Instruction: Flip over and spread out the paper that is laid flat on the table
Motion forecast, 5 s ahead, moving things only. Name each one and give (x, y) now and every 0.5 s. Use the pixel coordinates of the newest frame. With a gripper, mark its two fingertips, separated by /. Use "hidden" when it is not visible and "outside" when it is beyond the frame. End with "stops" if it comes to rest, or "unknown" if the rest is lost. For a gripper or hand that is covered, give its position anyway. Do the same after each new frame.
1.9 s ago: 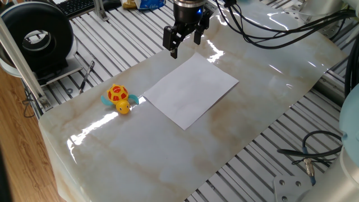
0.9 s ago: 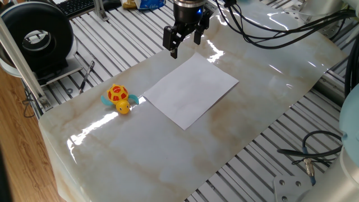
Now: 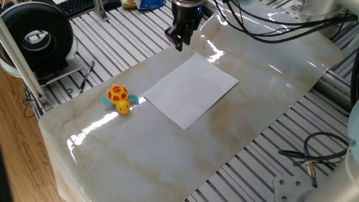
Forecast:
gripper: (179, 47)/(183, 44) (180, 47)/(185, 41) (184, 44)/(189, 38) (189, 43)/(194, 34) (192, 47)/(197, 38) (190, 50)/(194, 43) (192, 48)/(196, 41) (188, 45)/(191, 38) stops

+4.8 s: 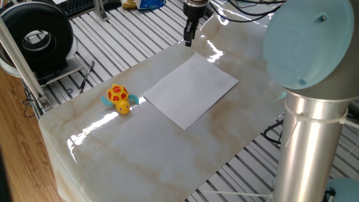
gripper: (187, 45)/(190, 39) (188, 45)/(191, 38) (187, 45)/(190, 39) (189, 47)/(193, 41) (191, 47)/(194, 41) (192, 49)/(195, 43) (193, 50)/(196, 44) (192, 52)/(195, 46) (192, 53)/(195, 47) (193, 55)/(196, 50) (193, 56)/(196, 50)

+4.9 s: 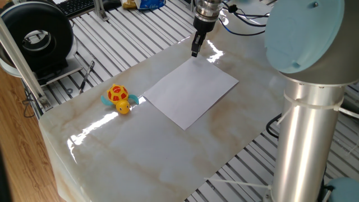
white sheet of paper: (191, 90) (191, 90) (191, 90) (191, 90) (191, 89) (191, 87) (190, 84) (189, 81) (190, 78) (191, 77) (194, 75)
gripper: (193, 56)/(196, 50) (194, 56)/(197, 51) (194, 57)/(197, 52) (195, 55)/(195, 55) (194, 53)/(194, 53) (193, 47)/(193, 46) (190, 41)/(191, 41) (192, 38)/(192, 38) (189, 34)/(189, 34) (190, 33)/(190, 32) (192, 30)/(192, 30)

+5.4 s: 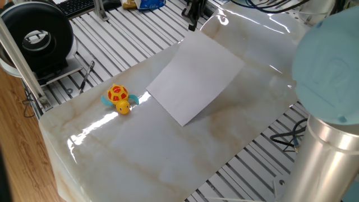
white sheet of paper: (195, 75) (195, 74) (196, 73) (197, 71) (196, 67) (194, 59) (200, 45) (203, 35) (200, 35) (204, 35) (215, 30)
gripper: (191, 29)/(191, 29) (189, 28)/(189, 27) (179, 24)/(179, 24) (185, 21)/(185, 21) (188, 17)/(188, 17) (183, 10)/(184, 9) outside outside outside outside outside

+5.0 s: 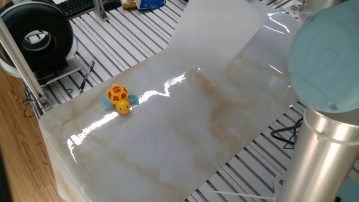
white sheet of paper: (215, 30) (224, 22) (218, 20) (207, 23) (196, 26) (200, 27) (206, 24) (205, 23) (198, 26) (193, 28) (190, 29)

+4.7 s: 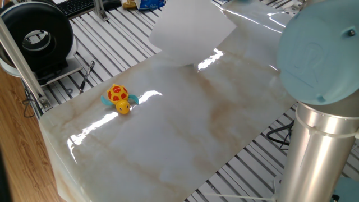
white sheet of paper: (191, 29) (189, 29) (187, 29) (196, 44) (204, 59) (210, 74) (213, 86) (215, 99) stops
gripper: outside outside outside outside outside outside outside outside (186, 10)/(195, 2) (199, 11)/(206, 3) (196, 17)/(204, 8)

